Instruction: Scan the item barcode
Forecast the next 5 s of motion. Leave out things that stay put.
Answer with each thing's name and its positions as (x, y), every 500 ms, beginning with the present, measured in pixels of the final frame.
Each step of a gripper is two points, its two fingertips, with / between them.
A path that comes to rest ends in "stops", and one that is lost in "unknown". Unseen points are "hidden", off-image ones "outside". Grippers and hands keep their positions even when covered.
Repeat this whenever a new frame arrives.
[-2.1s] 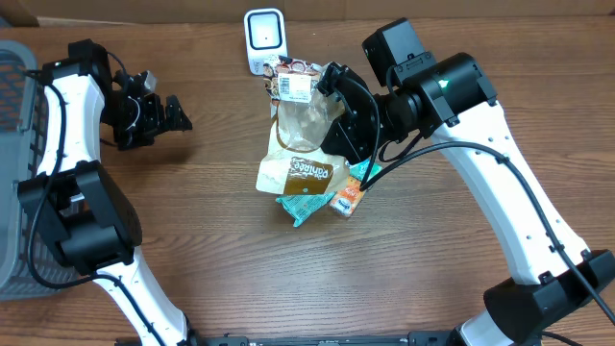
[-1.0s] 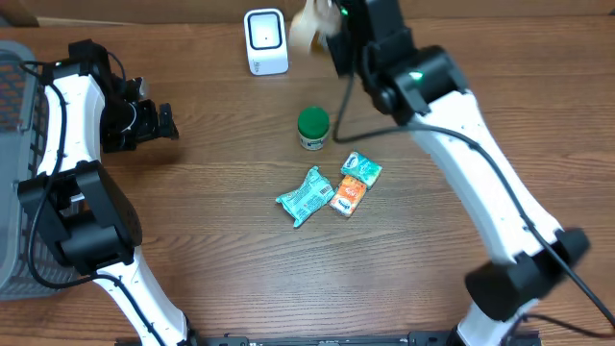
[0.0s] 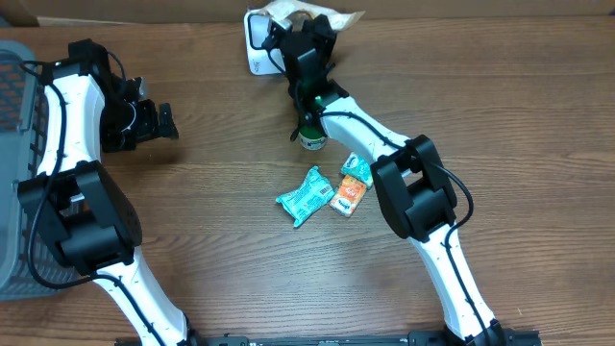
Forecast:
beige and brown snack pouch: (307, 14) (306, 15) (288, 16) hidden (472, 60) (471, 83) (474, 106) (470, 117) (475, 120) (481, 124) (482, 132)
robot's right gripper: (324, 23)/(324, 23) (322, 22)/(322, 22) (310, 21)/(310, 21) outside (477, 51)/(477, 51) (477, 109)/(477, 109) (485, 122)/(485, 122) (479, 131)/(479, 132) (480, 138)/(480, 138) (496, 135)/(496, 135) (490, 142)/(492, 144)

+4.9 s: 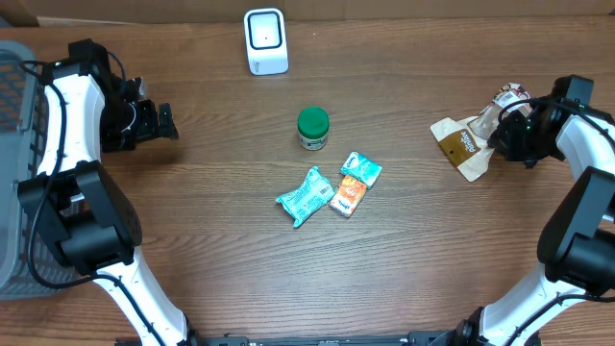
teal wipes packet: (306, 197) (306, 197) (306, 197) (306, 197) (306, 197) (305, 198) (302, 200) (299, 201) (300, 204) (290, 200) (291, 200)
robot's right gripper: (491, 143)/(491, 143) (489, 132)/(508, 152) (463, 116)/(488, 136) (385, 129)/(415, 139) (359, 157)/(383, 165) (331, 180)/(351, 185) (308, 183)/(329, 185) (306, 184)/(323, 186) (256, 204)/(278, 196) (263, 232)/(285, 226) (285, 223)/(308, 221)

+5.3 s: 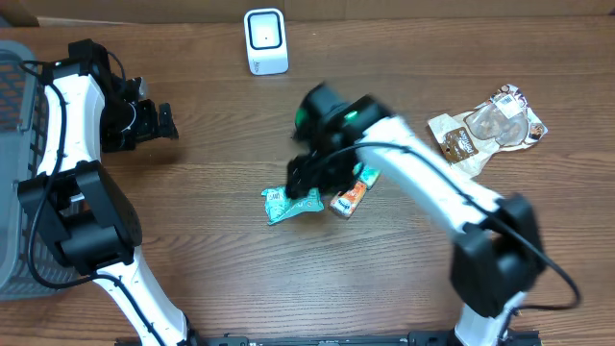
teal wipes packet: (293, 201) (293, 201) (293, 201) (293, 201) (291, 201) (288, 202) (291, 187) (308, 139) (319, 140) hidden hidden
robot's right gripper: (291, 198)/(319, 193) (323, 158)/(353, 155) (321, 167)/(349, 163) (316, 167)/(341, 164) (303, 191)/(322, 190) (302, 201)/(305, 202) (303, 194)/(303, 194) (329, 134)/(329, 134) (349, 107)/(349, 107) outside (288, 3)/(288, 3)

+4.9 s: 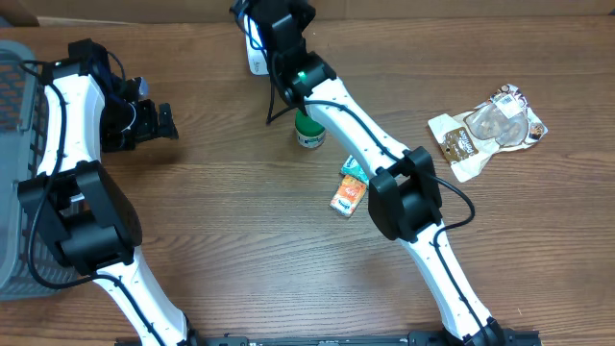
teal wipes packet: hidden (277, 3) (277, 3) (315, 6) (414, 15) (451, 66) (462, 108) (486, 115) (504, 118) (491, 129) (493, 129)
robot's right gripper: outside (282, 4)/(282, 4) (282, 4)/(282, 4) outside (445, 13)/(445, 13) (478, 80)/(478, 80) (471, 120)/(471, 120) (521, 128)/(521, 128) (519, 130)/(521, 132) (498, 129)/(515, 150) (461, 87)/(499, 116)

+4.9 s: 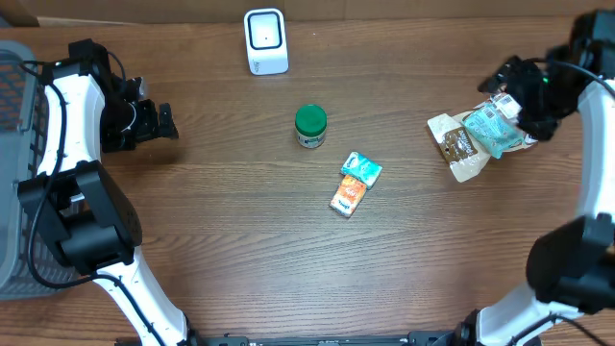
orange tissue pack: (348, 196) (348, 196) (348, 196) (347, 196) (346, 197) (343, 196) (340, 195) (340, 194) (336, 195) (327, 196) (317, 197)
robot's right gripper: (478, 90)/(513, 122) (408, 100)/(447, 116) (367, 150)/(400, 159) (356, 202)/(368, 207) (342, 213)/(351, 217) (312, 200)/(326, 206) (337, 182)/(356, 187) (349, 186)/(365, 190) (343, 197)/(353, 200) (299, 223)/(315, 223) (318, 185)/(342, 187)

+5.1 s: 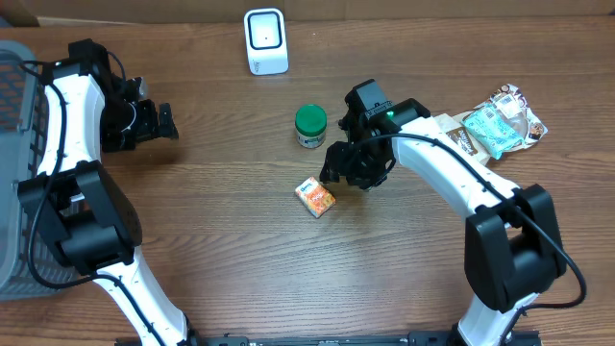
orange tissue pack: (315, 197) (315, 197) (315, 197) hidden (301, 199) (301, 200) (305, 194) (317, 179) (311, 179) stops
robot's right gripper: (323, 181)/(347, 183) (321, 199)/(338, 200) (321, 199)/(337, 200) (288, 220)/(299, 219) (288, 200)/(301, 199) (272, 187)/(285, 185) (292, 214)/(306, 212) (339, 182)/(353, 183) (328, 182)/(342, 183) (317, 179)/(332, 180) (317, 189)/(324, 190)

